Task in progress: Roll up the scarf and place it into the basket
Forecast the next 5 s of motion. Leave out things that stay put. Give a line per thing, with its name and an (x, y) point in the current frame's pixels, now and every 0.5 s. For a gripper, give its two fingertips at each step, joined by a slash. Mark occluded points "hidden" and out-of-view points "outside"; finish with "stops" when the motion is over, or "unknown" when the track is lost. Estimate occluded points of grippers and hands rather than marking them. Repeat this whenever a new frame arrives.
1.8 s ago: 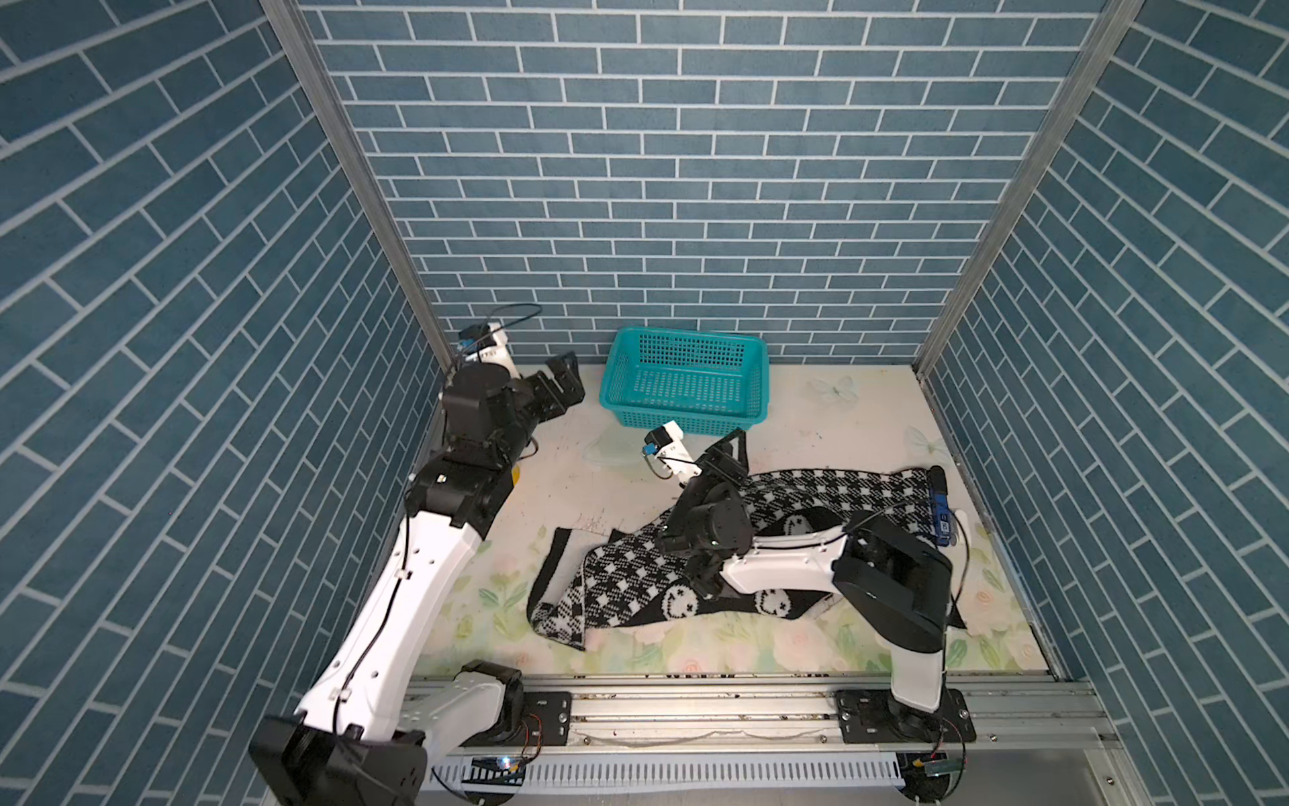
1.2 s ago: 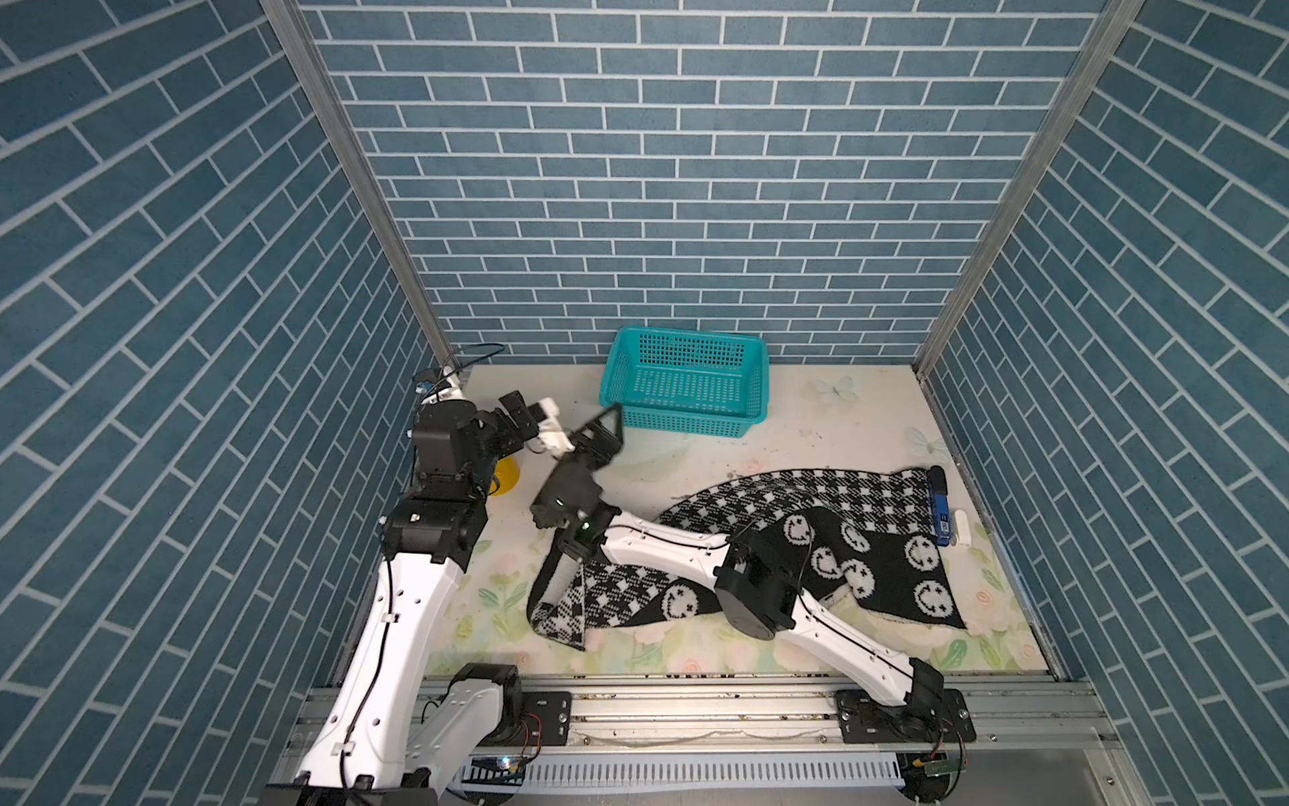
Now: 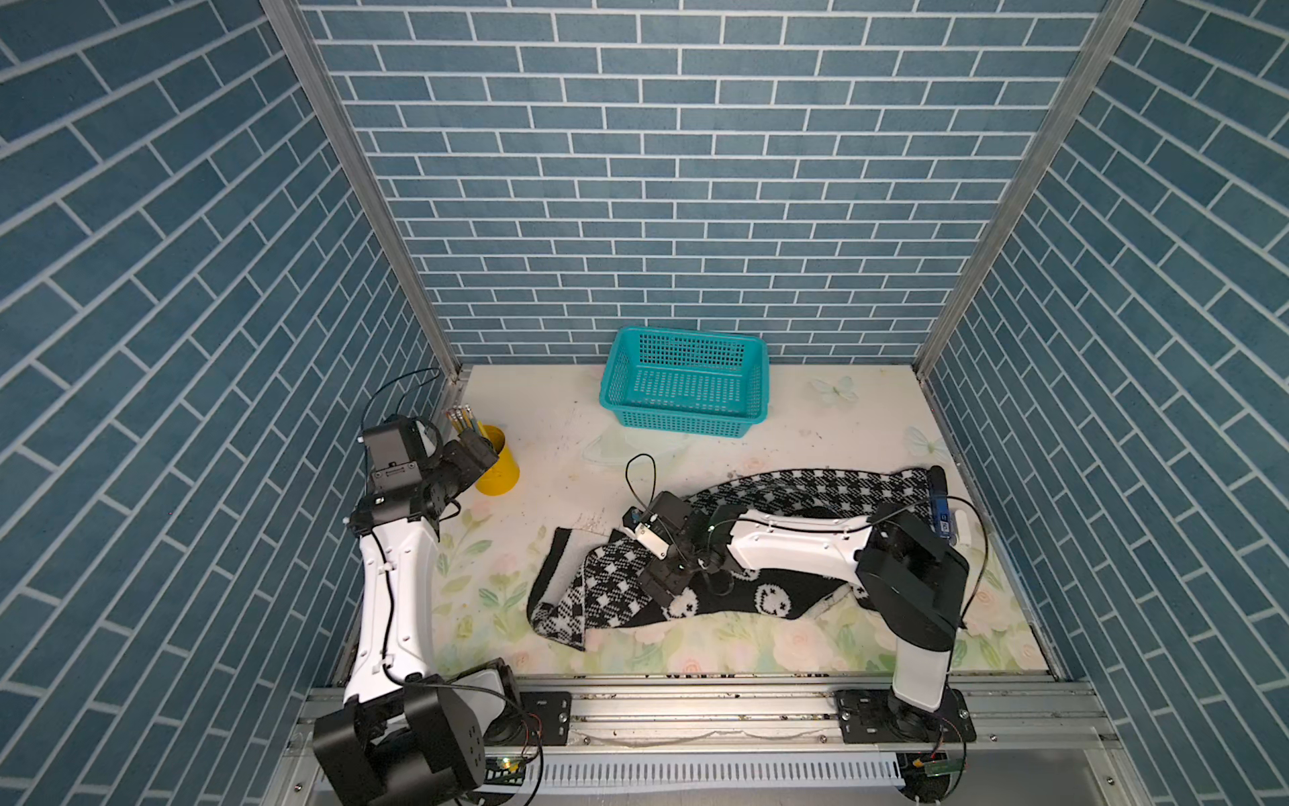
black and white patterned scarf: (749, 548) (737, 552) (737, 532) (737, 537) (737, 540) (737, 540) (734, 536) (726, 527) (719, 522) (717, 522) (738, 521)
left gripper: (479, 431)/(497, 457) (467, 431)/(489, 457) (451, 417)/(473, 447) (522, 442)/(540, 470) (574, 461)/(586, 488) (594, 474)/(598, 501) (586, 488)/(582, 511) (544, 498)/(538, 519) (524, 482)/(527, 507) (544, 448)/(562, 480) (558, 443)/(575, 476)
right gripper: (642, 580)/(665, 600) (638, 564)/(655, 578) (667, 490)/(677, 506) (718, 482)/(728, 507) (768, 478)/(776, 510) (804, 481)/(809, 515) (823, 476)/(827, 507) (842, 457)/(845, 481) (858, 461)/(859, 483) (865, 489)/(865, 515) (898, 463)/(897, 486)

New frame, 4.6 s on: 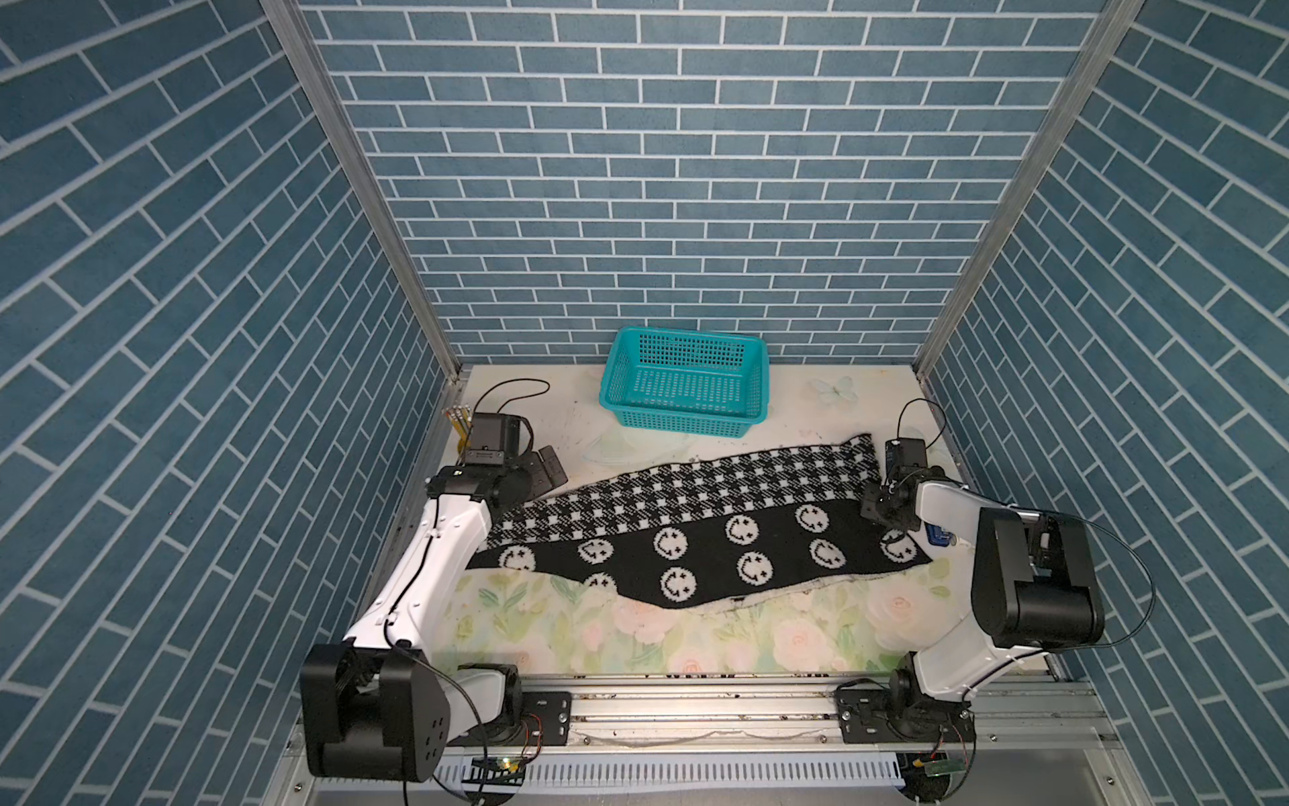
black and white patterned scarf: (717, 522) (743, 520) (712, 525) (680, 540) (677, 548) (677, 548) (677, 548) (677, 549) (677, 550) (686, 526) (706, 442)
left gripper: (550, 447)/(568, 480) (560, 442)/(577, 475) (524, 411)/(544, 446) (503, 409)/(524, 442) (557, 440)/(575, 477) (627, 432)/(636, 468) (768, 423)/(761, 457) (770, 435)/(762, 465) (773, 447)/(763, 474) (771, 422)/(763, 447) (729, 321)/(728, 337)
right gripper: (866, 492)/(866, 518) (906, 456)/(905, 478) (774, 459)/(778, 478) (696, 467)/(705, 493) (785, 454)/(792, 484) (800, 498)/(806, 527) (791, 551)/(794, 583) (791, 567)/(796, 593) (790, 583)/(797, 604) (794, 555)/(802, 573) (742, 490)/(749, 506)

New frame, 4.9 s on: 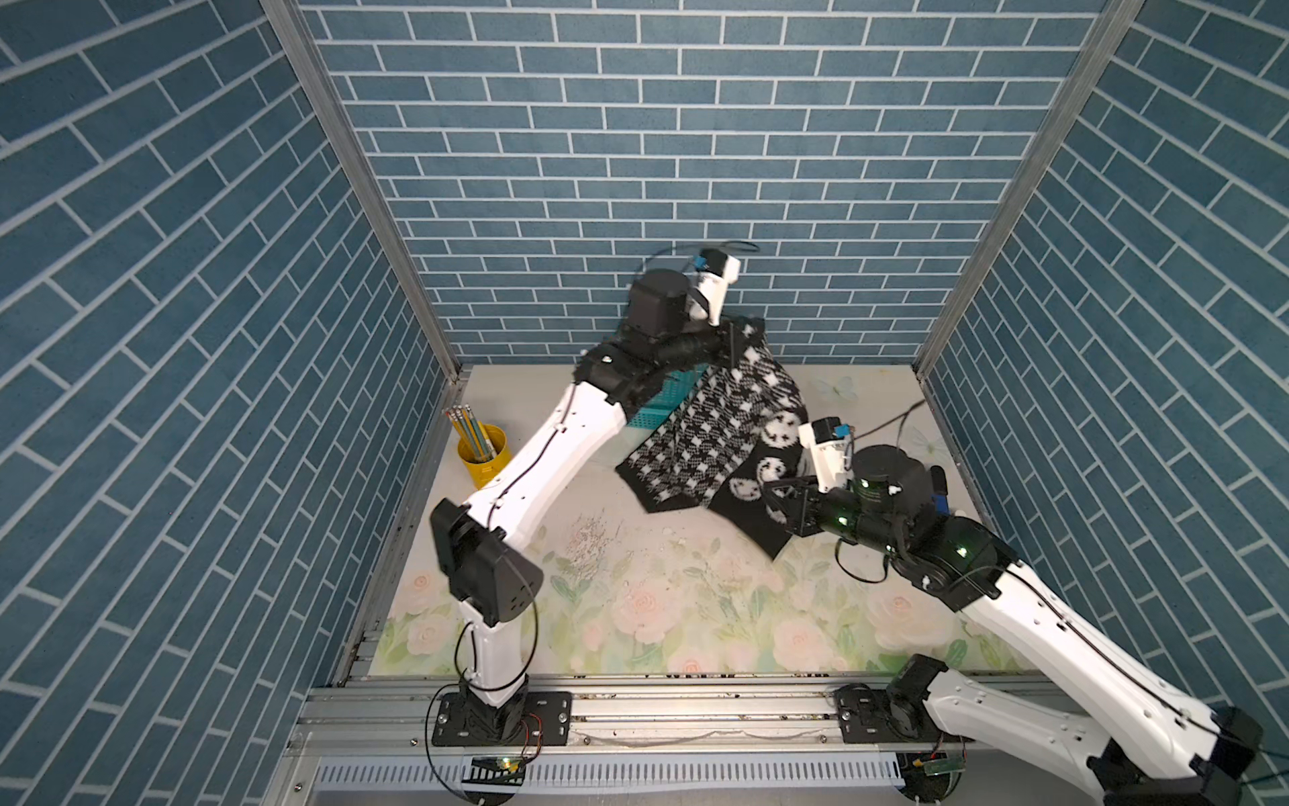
black and white patterned scarf: (725, 439) (629, 451) (462, 418) (581, 459) (688, 493) (716, 506) (713, 508) (713, 508) (703, 503) (675, 491) (675, 494)
left gripper: (763, 322)/(761, 339) (591, 314)/(593, 330) (419, 272)/(426, 291) (636, 334)/(638, 350) (790, 379)/(783, 394) (763, 374)/(752, 395) (587, 364)/(588, 393) (504, 376)/(513, 406) (507, 389)/(516, 417) (509, 389)/(516, 417) (537, 392)/(544, 420)
right gripper: (769, 496)/(777, 512) (630, 469)/(636, 485) (507, 488)/(516, 501) (678, 508)/(687, 522) (794, 545)/(794, 565) (772, 532)/(771, 561) (676, 486)/(680, 521) (640, 476)/(647, 504) (632, 466)/(640, 484) (602, 418)/(609, 436) (652, 449)/(657, 477)

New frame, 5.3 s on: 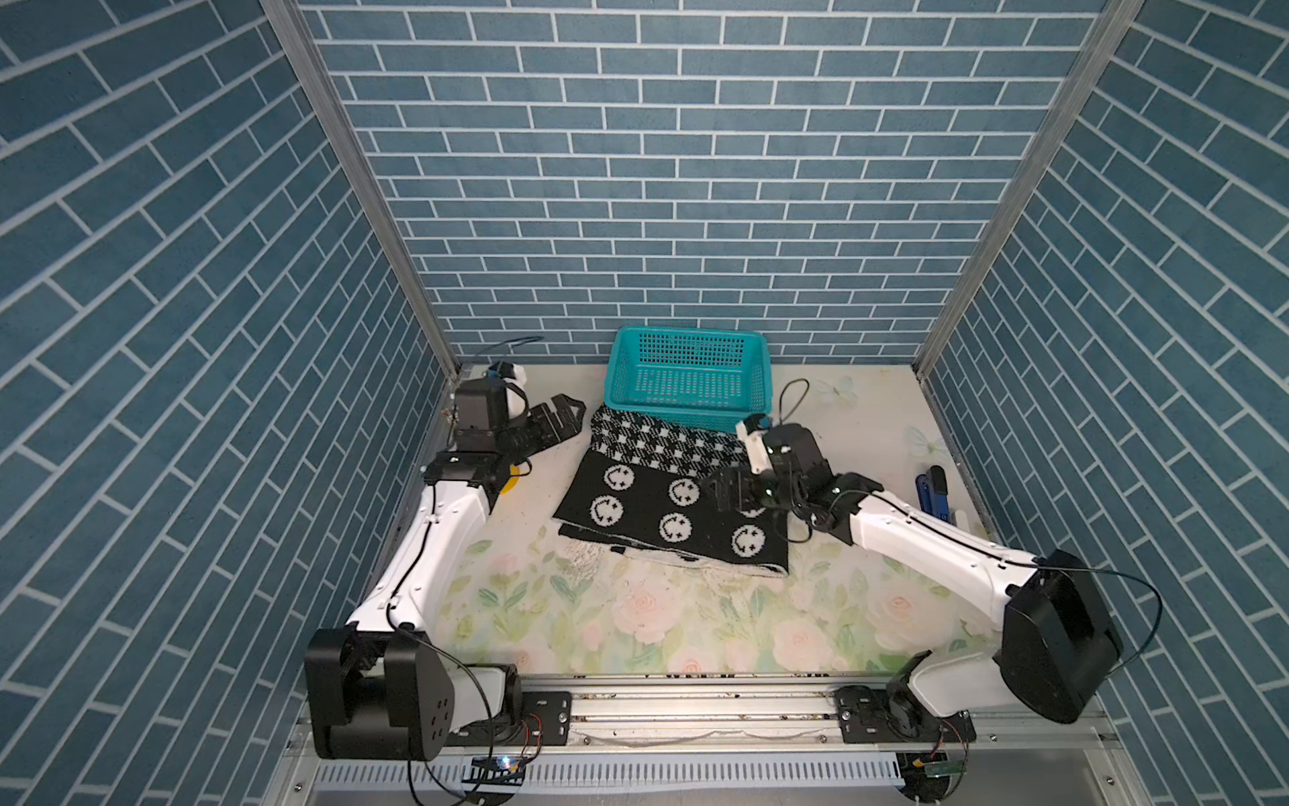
black and white patterned scarf: (675, 494) (668, 501) (662, 508) (659, 512) (659, 512) (668, 515) (675, 518) (675, 518) (660, 518) (646, 518) (639, 518)
left gripper: (574, 397)/(584, 425) (592, 440)/(603, 468) (610, 484)/(621, 510) (661, 477)/(667, 506) (720, 461)/(717, 488) (746, 490)/(739, 513) (746, 496)/(739, 518) (742, 496)/(736, 519) (713, 497)/(707, 521) (695, 493)/(689, 517) (698, 489)/(692, 513)
right gripper: (715, 476)/(717, 510) (737, 491)/(739, 525) (760, 507)/(760, 539) (771, 520)/(771, 551) (777, 531)/(778, 558) (785, 531)/(789, 555) (796, 526)/(801, 545) (783, 518)/(788, 536) (744, 504)/(749, 523) (718, 503)/(724, 521) (707, 511)/(712, 529)

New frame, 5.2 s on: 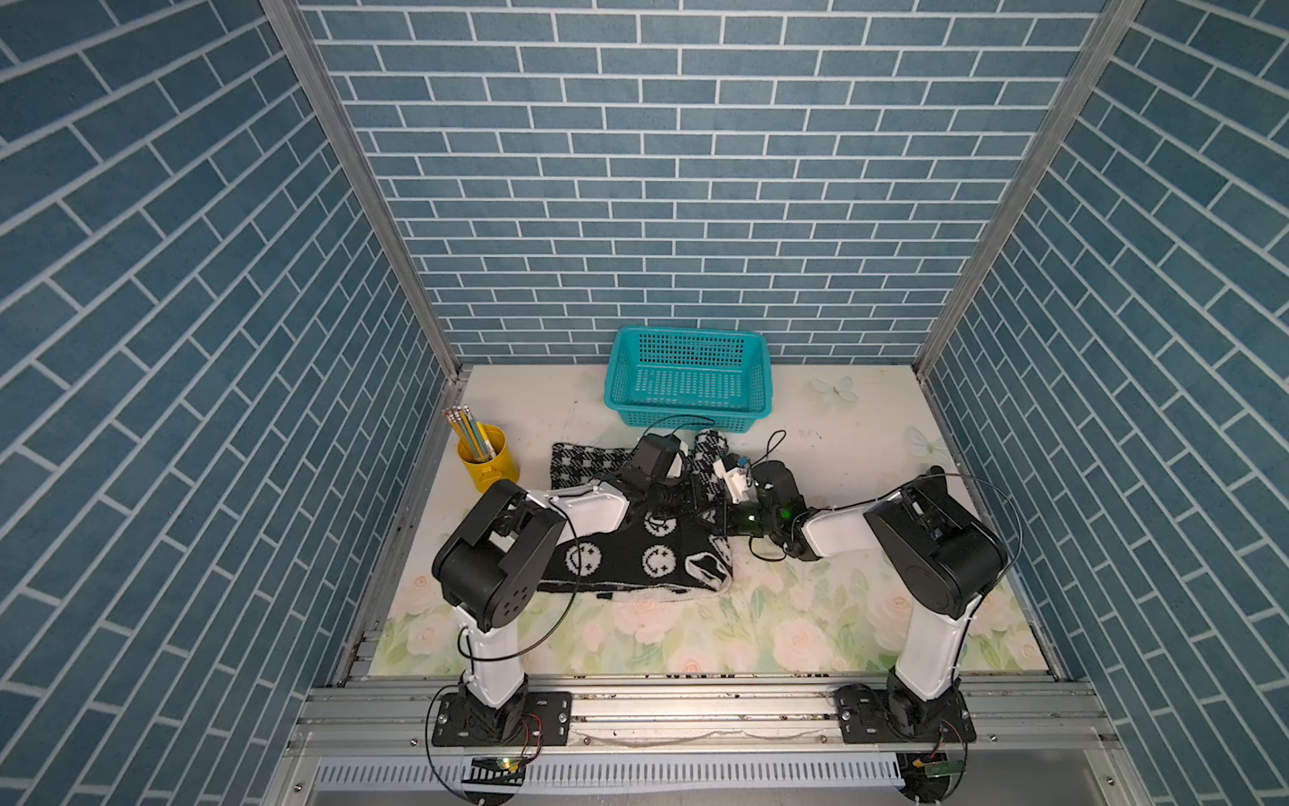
black and white patterned scarf: (637, 518) (637, 518) (634, 518) (617, 518) (599, 519) (589, 521) (586, 522) (586, 522) (584, 519) (578, 518) (598, 521)
left gripper: (699, 488)/(693, 512) (691, 496)/(685, 520) (683, 500)/(677, 524) (655, 508)/(649, 533) (635, 514)/(629, 538) (611, 496)/(610, 521) (618, 482)/(617, 506) (632, 482)/(628, 504) (616, 489)/(611, 512) (599, 497)/(593, 520) (620, 509)/(612, 531)
right gripper: (703, 514)/(707, 532) (731, 504)/(741, 522) (721, 512)/(729, 530) (691, 500)/(700, 518) (667, 496)/(674, 514) (649, 493)/(656, 511) (641, 497)/(649, 515) (644, 500)/(652, 518) (653, 503)/(662, 519) (644, 507)/(654, 522) (650, 516)/(659, 533)

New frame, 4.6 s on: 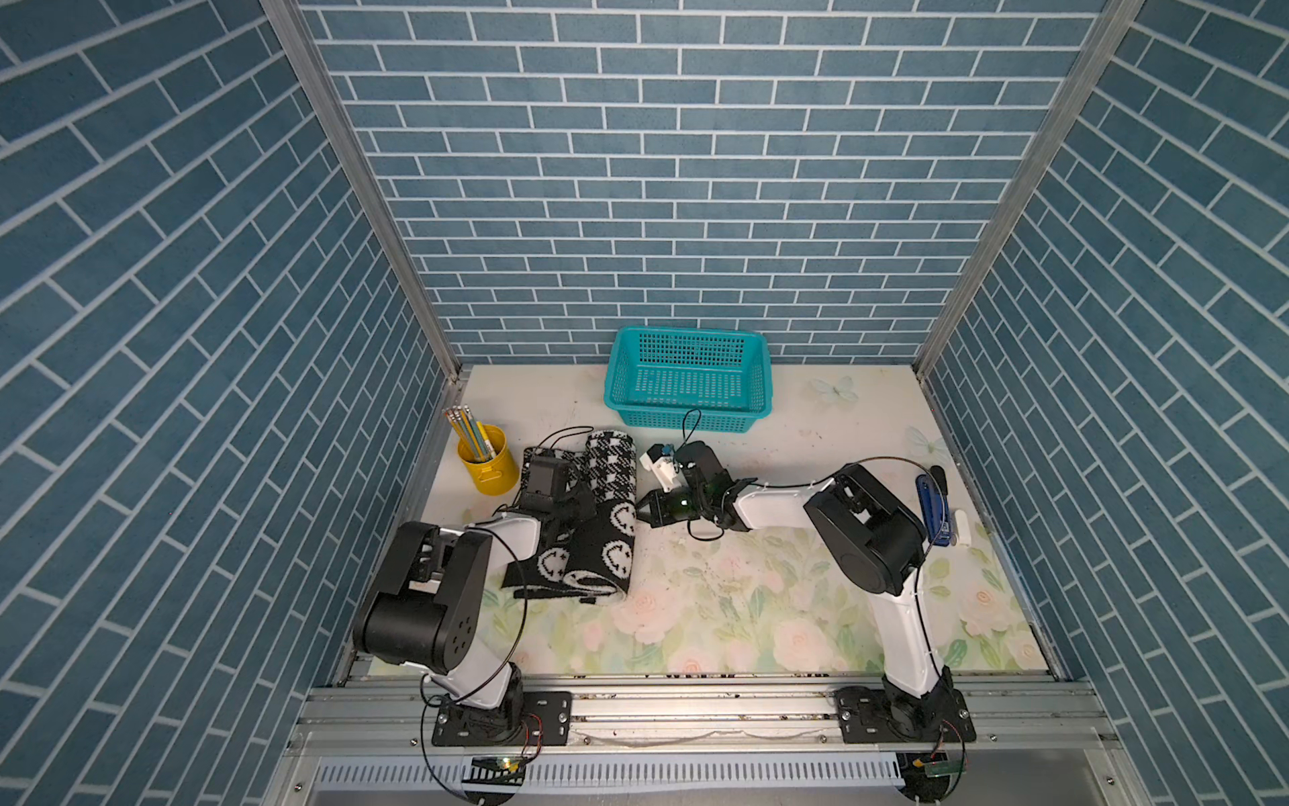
black and white patterned scarf: (576, 518) (606, 522) (638, 530) (631, 534) (637, 534) (640, 530) (632, 527) (621, 521) stops
left gripper: (594, 500)/(588, 522) (629, 512)/(621, 534) (652, 508)/(644, 530) (585, 483)/(588, 508) (593, 480)/(595, 505) (608, 460)/(610, 488) (604, 477)/(601, 502) (584, 470)/(590, 496) (606, 478)/(609, 504) (622, 501)/(624, 528) (618, 496)/(620, 522)
right gripper: (634, 508)/(644, 524) (656, 518)/(664, 536) (676, 518)/(684, 538) (642, 490)/(651, 510) (646, 470)/(654, 493) (700, 516)/(710, 538) (676, 509)/(686, 529) (646, 493)/(655, 511) (639, 487)/(647, 505) (659, 485)/(665, 506) (669, 482)/(673, 508)

